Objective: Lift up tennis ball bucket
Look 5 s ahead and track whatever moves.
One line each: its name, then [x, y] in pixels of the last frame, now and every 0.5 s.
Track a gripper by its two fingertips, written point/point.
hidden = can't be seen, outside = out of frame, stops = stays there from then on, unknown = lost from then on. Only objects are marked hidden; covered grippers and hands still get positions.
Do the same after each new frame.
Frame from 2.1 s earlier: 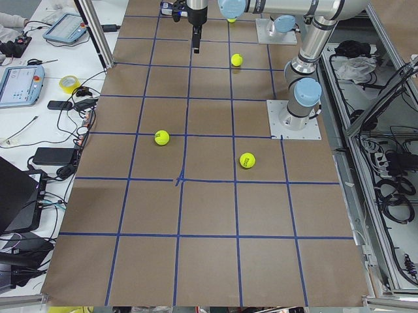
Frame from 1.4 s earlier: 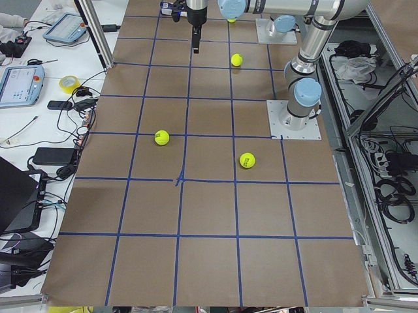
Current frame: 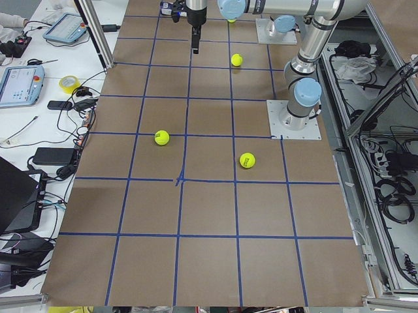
white and blue tennis ball can: [175, 9] [175, 9] [175, 9] [175, 9] [175, 9] [175, 9] [174, 8] [173, 8] [171, 13] [165, 30] [163, 46]
robot's left gripper: [196, 54]/[198, 40] [196, 54]/[197, 41] [196, 54]/[197, 41] [195, 55]/[197, 41] [195, 55]/[196, 41] [194, 55]/[196, 41] [194, 55]/[196, 41] [195, 55]/[196, 41] [193, 60]/[194, 46] stops
robot's right gripper: outside outside outside [176, 1]/outside [174, 10]/[177, 2] [177, 13]/[178, 5] [178, 14]/[179, 7] [178, 13]/[178, 6] [174, 13]/[173, 6] [170, 28]/[164, 22] [169, 51]/[159, 46]

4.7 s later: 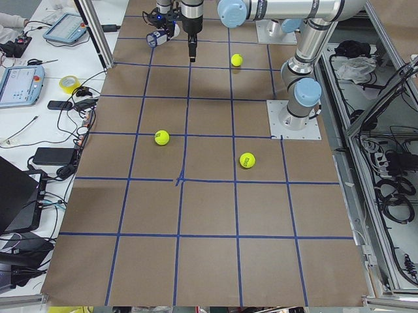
white and blue tennis ball can: [163, 35] [163, 52] [164, 63] [166, 70] [167, 72] stops
robot's left gripper: [193, 62]/[193, 48] [192, 63]/[192, 48] [191, 66]/[190, 51] [190, 68]/[190, 53] [190, 68]/[190, 52] [189, 68]/[189, 52] [180, 71]/[179, 54] [171, 80]/[168, 62] [169, 88]/[165, 71] stops
robot's right gripper: [169, 37]/[162, 31] [169, 55]/[158, 51] [169, 68]/[158, 66] [172, 74]/[159, 72] [174, 75]/[159, 72] [169, 54]/[153, 50] [165, 19]/[150, 11] outside outside outside outside

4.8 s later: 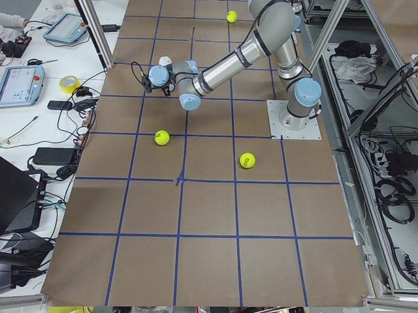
white and blue tennis ball can: [167, 74] [167, 74] [167, 74] [165, 72] [161, 69] [158, 67] [160, 66] stops
robot's left gripper: [168, 89]/[162, 73] [168, 87]/[162, 71] [169, 85]/[164, 70] [168, 77]/[166, 74] [158, 68]/[158, 68] [154, 59]/[154, 59] [156, 55]/[156, 55] [162, 56]/[162, 56] [166, 59]/[166, 53] [167, 51]/[167, 39] [172, 40]/[172, 27]

